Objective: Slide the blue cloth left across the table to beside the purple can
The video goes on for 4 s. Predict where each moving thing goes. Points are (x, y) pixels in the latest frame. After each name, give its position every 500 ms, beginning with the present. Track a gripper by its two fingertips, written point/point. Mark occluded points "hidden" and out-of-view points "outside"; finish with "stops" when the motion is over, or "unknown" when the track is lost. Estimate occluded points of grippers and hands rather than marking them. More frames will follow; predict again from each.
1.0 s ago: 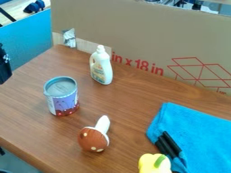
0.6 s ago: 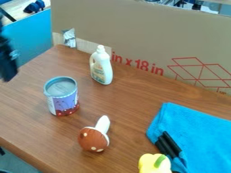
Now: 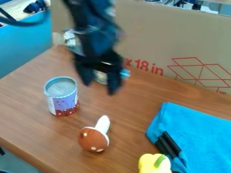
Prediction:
blue cloth: (200, 143) (200, 143) (200, 143) (200, 143) (195, 142) (175, 138) (151, 132) (126, 126) (112, 122)
plush mushroom toy: (95, 135) (95, 135) (95, 135) (95, 135) (95, 135) (92, 136) (85, 137) (79, 139) (75, 139)
black robot gripper: (87, 85)/(112, 94) (154, 108)/(183, 125) (160, 113)/(188, 127) (161, 126)/(190, 140) (156, 131)/(185, 146) (136, 126)/(164, 140) (112, 118)/(139, 129) (87, 111)/(115, 118) (73, 106)/(100, 111)

